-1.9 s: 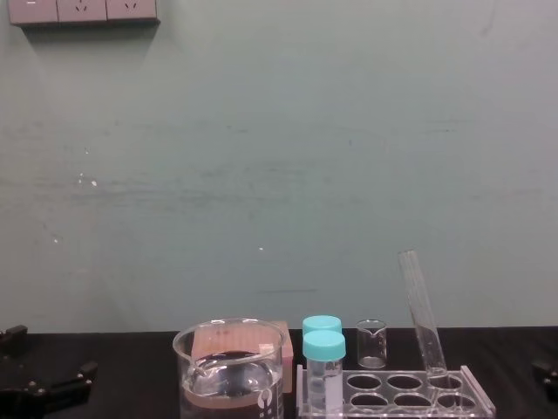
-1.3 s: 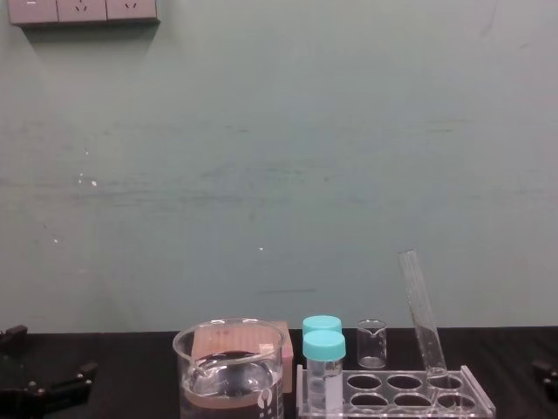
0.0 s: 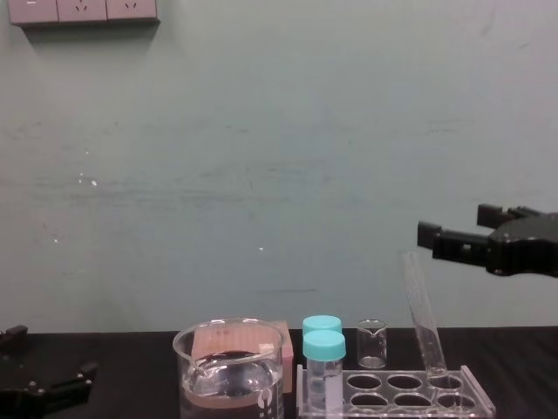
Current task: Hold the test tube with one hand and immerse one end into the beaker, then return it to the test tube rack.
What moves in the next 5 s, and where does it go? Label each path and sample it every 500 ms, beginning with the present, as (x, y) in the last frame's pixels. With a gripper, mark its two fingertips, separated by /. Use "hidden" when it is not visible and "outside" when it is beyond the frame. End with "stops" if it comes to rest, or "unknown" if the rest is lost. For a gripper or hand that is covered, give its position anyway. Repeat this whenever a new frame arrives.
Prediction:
clear glass test tube: (430, 347) (430, 347) (430, 347) (430, 347) (430, 347) (430, 347) (431, 345) (432, 343) (432, 341) (435, 325) (439, 230)
right black gripper: (424, 235)/(484, 216) (399, 269)/(457, 249) (396, 294)/(452, 273) (392, 300)/(447, 279) (390, 303)/(442, 282) (389, 304)/(437, 285) (394, 301)/(433, 285) (401, 297)/(429, 285) (407, 292)/(425, 285) (412, 271)/(431, 265) (421, 178)/(441, 173)

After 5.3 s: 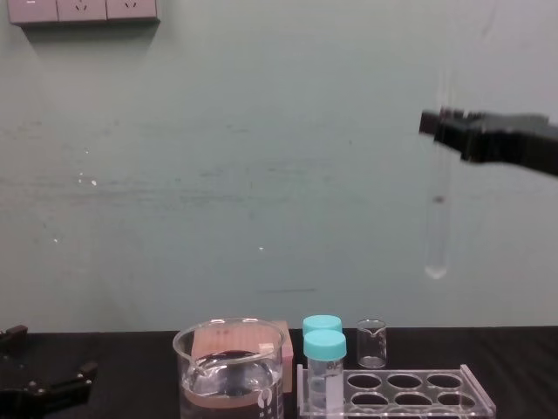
clear glass test tube: (441, 173) (459, 122) (460, 125) (461, 127) (444, 130) (391, 128) (295, 157) (222, 194) (230, 240) (231, 271) (236, 290)
right black gripper: (426, 122)/(446, 118) (446, 70)/(467, 66) (447, 72)/(469, 69) (448, 75)/(470, 72) (431, 78)/(453, 74) (381, 78)/(401, 74) (280, 102)/(301, 98) (205, 137)/(225, 133) (212, 185)/(231, 180) (212, 214)/(230, 208) (215, 235)/(233, 228)

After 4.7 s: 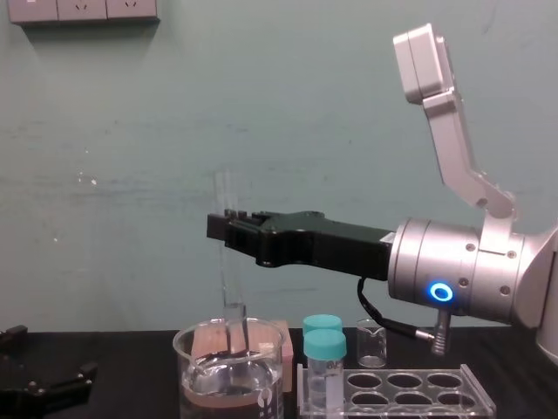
clear glass test tube: (233, 282) (238, 296) (241, 303) (241, 300) (239, 298) (239, 297) stops
right black gripper: (213, 226)/(231, 220) (217, 240)/(234, 234) (219, 246)/(237, 240) (220, 243)/(237, 237) stops

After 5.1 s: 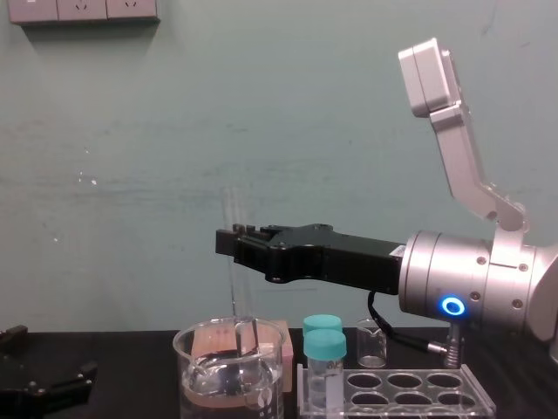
clear glass test tube: (243, 297) (241, 280) (239, 254) (237, 229) (292, 144) (384, 159) (425, 223) (447, 273) (449, 282) (444, 283) (446, 299)
right black gripper: (221, 242)/(239, 235) (220, 225)/(238, 219) (219, 201)/(237, 194) (218, 176)/(236, 170) (278, 90)/(297, 86) (371, 107)/(391, 101) (409, 171)/(430, 164) (430, 220)/(449, 213) (431, 230)/(450, 224) (425, 231)/(445, 225) (426, 247)/(445, 240)

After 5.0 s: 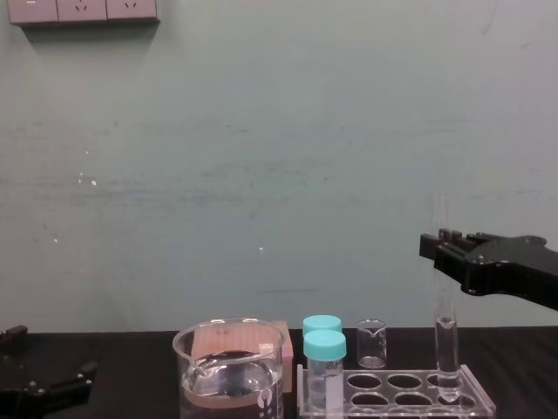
clear glass test tube: (446, 299) (446, 312) (442, 316) (442, 327) (443, 338) (443, 342) (435, 345) stops
right black gripper: (425, 246)/(445, 239) (427, 262)/(446, 255) (424, 265)/(442, 258) (424, 278)/(442, 270) (424, 290)/(442, 282) (424, 295)/(442, 287) (420, 287)/(447, 277) (428, 231)/(480, 217) (505, 209)/(556, 196) (526, 297)/(556, 278) (525, 291)/(556, 272)

